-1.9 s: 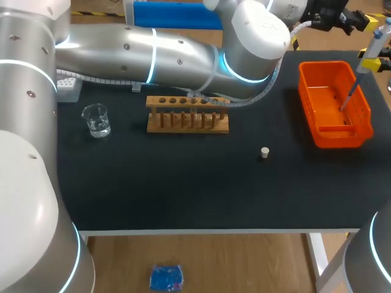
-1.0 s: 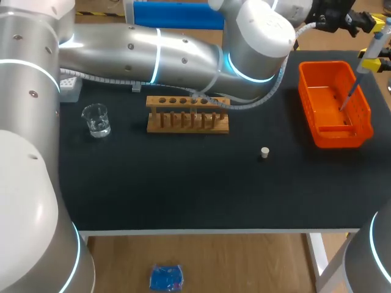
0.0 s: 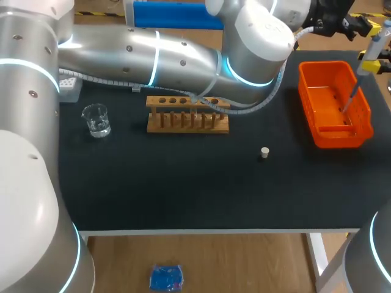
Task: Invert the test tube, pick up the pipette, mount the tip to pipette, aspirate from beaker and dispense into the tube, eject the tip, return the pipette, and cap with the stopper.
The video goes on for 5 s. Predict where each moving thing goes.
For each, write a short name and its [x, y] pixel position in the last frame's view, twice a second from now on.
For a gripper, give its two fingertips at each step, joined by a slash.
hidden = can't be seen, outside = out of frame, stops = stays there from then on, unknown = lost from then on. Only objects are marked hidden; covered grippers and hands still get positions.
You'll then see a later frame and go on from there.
translucent pipette tip: [346, 106] [346, 105] [339, 110] [327, 121] [325, 128] stops
robot's left gripper: [380, 28]/[380, 28] [380, 30]/[380, 30] [380, 33]/[380, 33] [377, 36]/[377, 36] [378, 32]/[378, 32] [377, 11]/[384, 20] [354, 4]/[369, 27] [316, 20]/[331, 43] [285, 44]/[299, 67] [256, 57]/[271, 81] [234, 65]/[247, 88]

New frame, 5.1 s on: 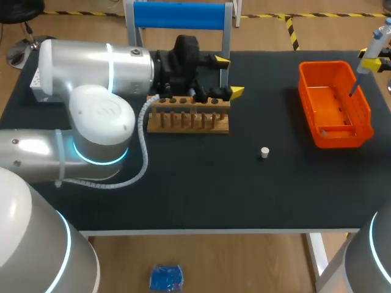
grey and blue pipette: [371, 56] [371, 56] [371, 56] [371, 56] [371, 56] [371, 56] [368, 55] [350, 55] [317, 66] [285, 77] [260, 82]
robot's left gripper: [230, 65]/[243, 88] [222, 65]/[233, 90] [224, 58]/[236, 84] [228, 50]/[238, 75] [231, 53]/[242, 76] stops
robot's right gripper: [360, 61]/[358, 55] [360, 61]/[358, 55] [360, 61]/[358, 55] [360, 61]/[358, 55] [360, 61]/[358, 55] [360, 61]/[358, 55] [360, 62]/[357, 56] [340, 64]/[336, 57] [304, 75]/[300, 69] [271, 88]/[268, 82] [248, 91]/[246, 85]

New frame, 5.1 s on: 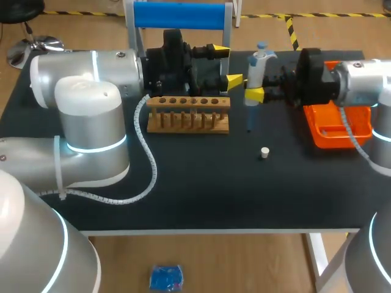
grey and blue pipette: [255, 83] [238, 81] [234, 78] [230, 75] stops
robot's left gripper: [231, 52]/[242, 75] [231, 52]/[242, 75] [231, 52]/[242, 75] [233, 56]/[240, 71] [234, 59]/[237, 66] stops
robot's right gripper: [243, 92]/[241, 85] [226, 89]/[225, 82] [219, 86]/[218, 79] [216, 84]/[215, 77] [216, 84]/[215, 77] [220, 88]/[218, 69] [256, 81]/[251, 58] [251, 55]/[253, 34] [227, 36]/[234, 17] [212, 31]/[220, 12] [210, 31]/[219, 12]

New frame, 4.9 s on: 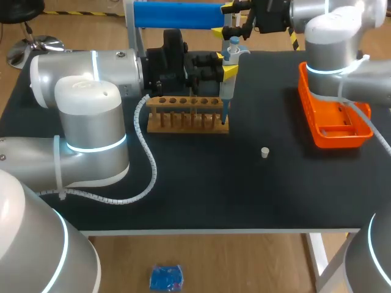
grey and blue pipette: [229, 77] [228, 76] [216, 71] [175, 58] [134, 49] [127, 35] [135, 31] [143, 31] [147, 30] [147, 27] [148, 26]
robot's left gripper: [235, 60]/[238, 67] [235, 60]/[238, 67] [223, 56]/[227, 62] [178, 40]/[182, 45] [133, 31]/[137, 35] [131, 13]/[136, 16] [138, 7]/[144, 8] [141, 8]/[148, 9] [143, 8]/[151, 8] [144, 3]/[152, 3] [142, 1]/[150, 2]

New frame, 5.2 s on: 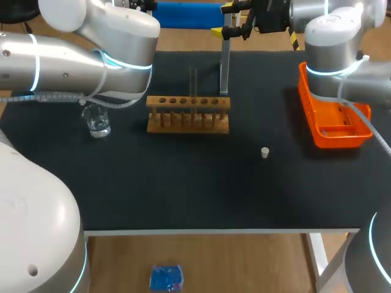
robot's left gripper: [144, 3]/[151, 3] [145, 8]/[152, 8] [146, 11]/[154, 11] [145, 14]/[157, 14] [140, 10]/[167, 10] [148, 4]/[175, 8] [164, 12]/[185, 26] [160, 37]/[177, 54] [166, 53]/[179, 71] [165, 63]/[179, 80] [166, 64]/[181, 81]

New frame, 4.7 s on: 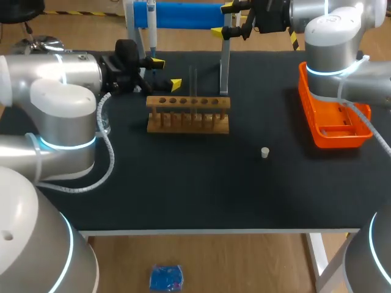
robot's right gripper: [210, 31]/[218, 12] [210, 31]/[218, 12] [220, 38]/[227, 17] [259, 72]/[265, 50] [291, 130]/[295, 105] [279, 157]/[284, 134] [268, 161]/[275, 140] [261, 160]/[267, 141] [258, 156]/[262, 144] [258, 156]/[262, 146] [258, 156]/[261, 147]

